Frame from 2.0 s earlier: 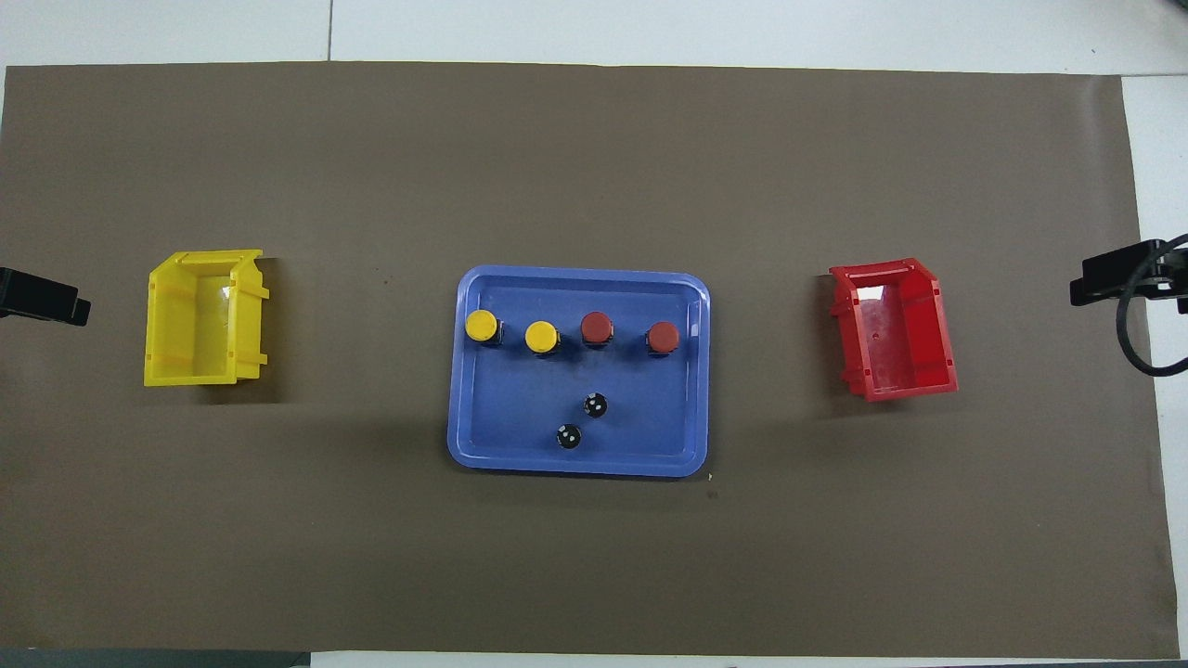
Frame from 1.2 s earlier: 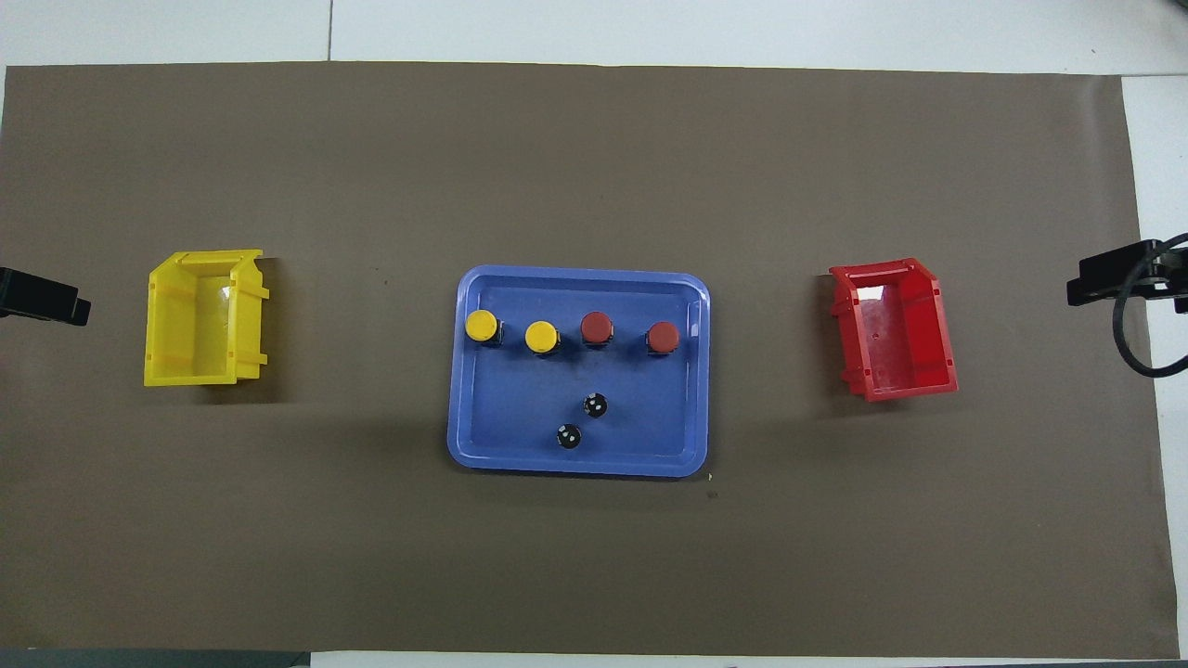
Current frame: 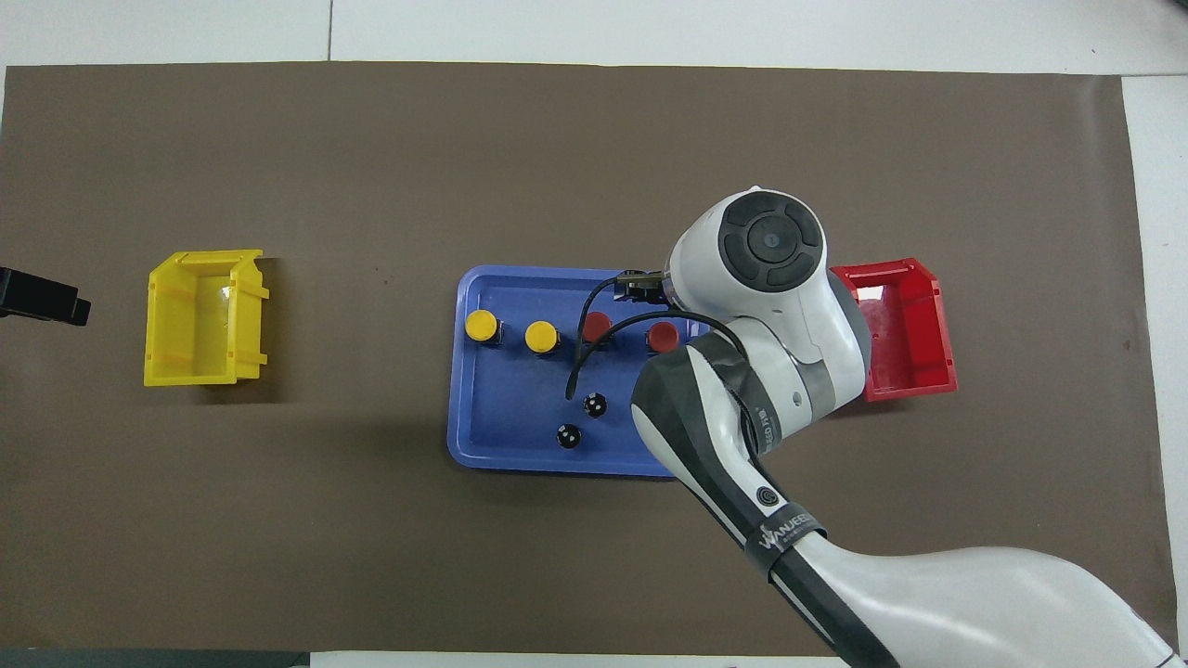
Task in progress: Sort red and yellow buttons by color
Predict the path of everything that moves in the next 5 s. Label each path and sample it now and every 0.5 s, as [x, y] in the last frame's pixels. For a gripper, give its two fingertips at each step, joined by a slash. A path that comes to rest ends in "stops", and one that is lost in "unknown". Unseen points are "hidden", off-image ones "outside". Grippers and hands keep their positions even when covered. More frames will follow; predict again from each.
red button: [663, 338] hidden hidden hidden hidden hidden hidden hidden hidden [897, 358] [897, 358]
yellow button: [483, 327] [483, 327] [483, 327] [483, 327] [483, 327] hidden hidden [438, 317] [269, 305] [190, 322] [192, 341]
robot's left gripper: [75, 311]/outside [75, 311]/outside [75, 311]/outside [96, 301]/outside [367, 294]/[293, 297] [509, 312]/[451, 318] [495, 318]/[465, 322] [445, 299]/[413, 304] [223, 293]/[187, 294] [173, 308]/[140, 310] [195, 336]/[164, 337]
robot's right gripper: [712, 291]/[641, 290] [694, 322]/[632, 323] [690, 327]/[637, 328] [677, 326]/[648, 327] [765, 295]/[731, 297] [927, 299]/[893, 303] [924, 324]/[893, 329] [914, 341]/[885, 345] [951, 313]/[891, 326] [705, 296]/[643, 297] [627, 300]/[570, 298]

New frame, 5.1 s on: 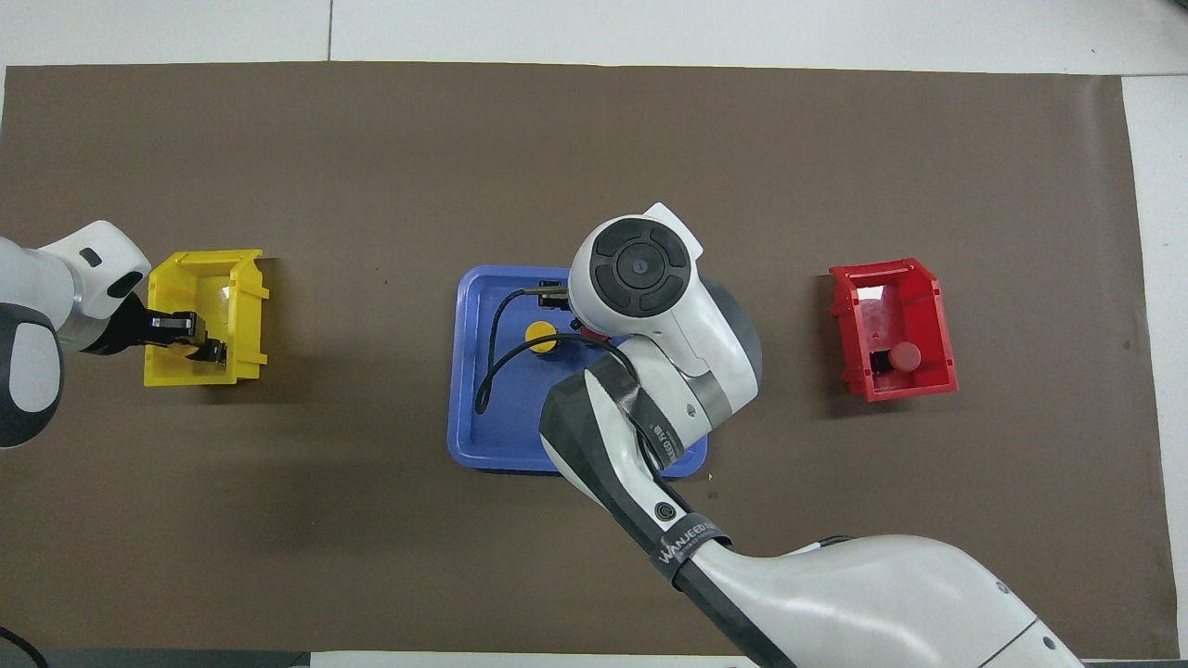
red button: [596, 328] hidden hidden hidden hidden hidden hidden [889, 308] stops
yellow button: [542, 338] [542, 338] [542, 338] [542, 338] [542, 338] [542, 338] [542, 338] hidden hidden [462, 300] [342, 290]
robot's left gripper: [198, 336]/[167, 337] [204, 343]/[174, 344] [186, 316]/[133, 318] [77, 302]/outside [162, 278]/[62, 265] [470, 289]/[394, 292] [558, 319]/[488, 314] [569, 332]/[502, 327] [555, 323]/[525, 324] [427, 268]/[391, 269] [212, 237]/[174, 241]
robot's right gripper: [627, 301]/[572, 299] [619, 318]/[570, 318] [621, 315]/[591, 314] [817, 246]/[782, 247] [917, 260]/[885, 265] [904, 293]/[874, 298] [908, 300]/[879, 306] [946, 291]/[879, 305] [1047, 297]/[964, 313] [1166, 304]/[1071, 315] [1155, 313]/[1060, 322]

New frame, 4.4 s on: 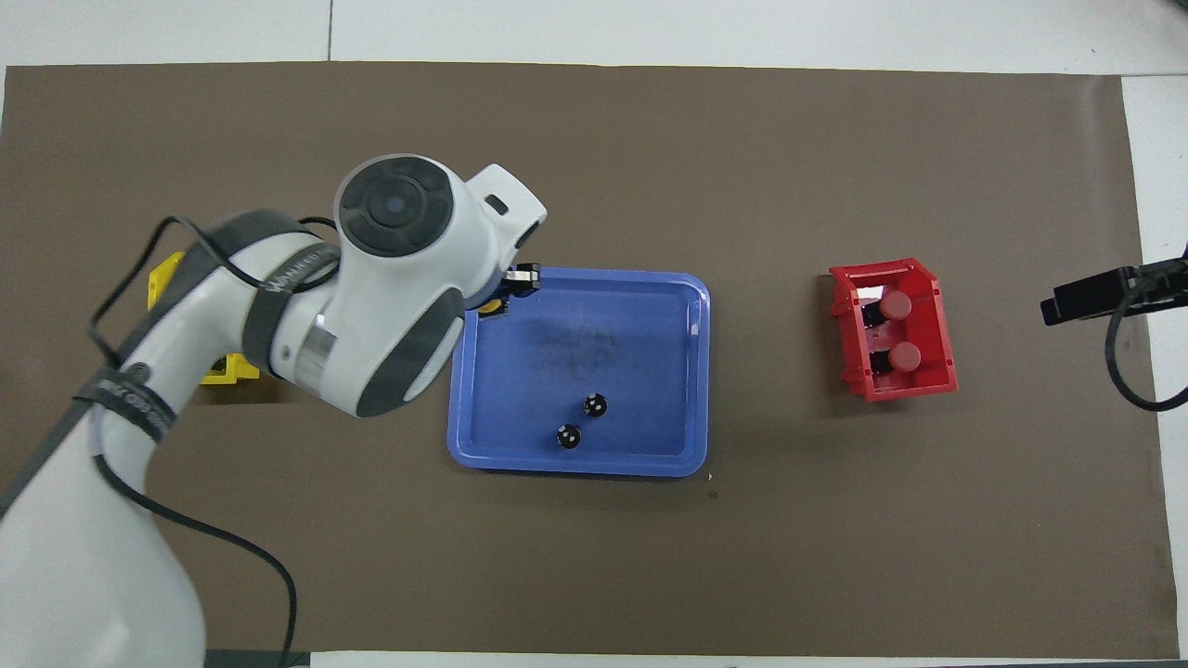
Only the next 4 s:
yellow button: [490, 302] [369, 292] [249, 282] [166, 277] [189, 286] [201, 291] stops
robot's left gripper: [485, 285]/[452, 286] [246, 238]/[208, 242] [156, 246]/[120, 246] [171, 268]/[138, 264] [196, 281]/[165, 277] [214, 285]/[175, 282] [200, 268]/[144, 263] [149, 239]/[65, 234] [107, 257]/[10, 251]
robot's right gripper: [1152, 300]/[1058, 311] [1155, 311]/[1060, 321] [1186, 296]/[1084, 307] outside/[1086, 305] outside/[1087, 305] [1186, 296]/[1084, 307] stops

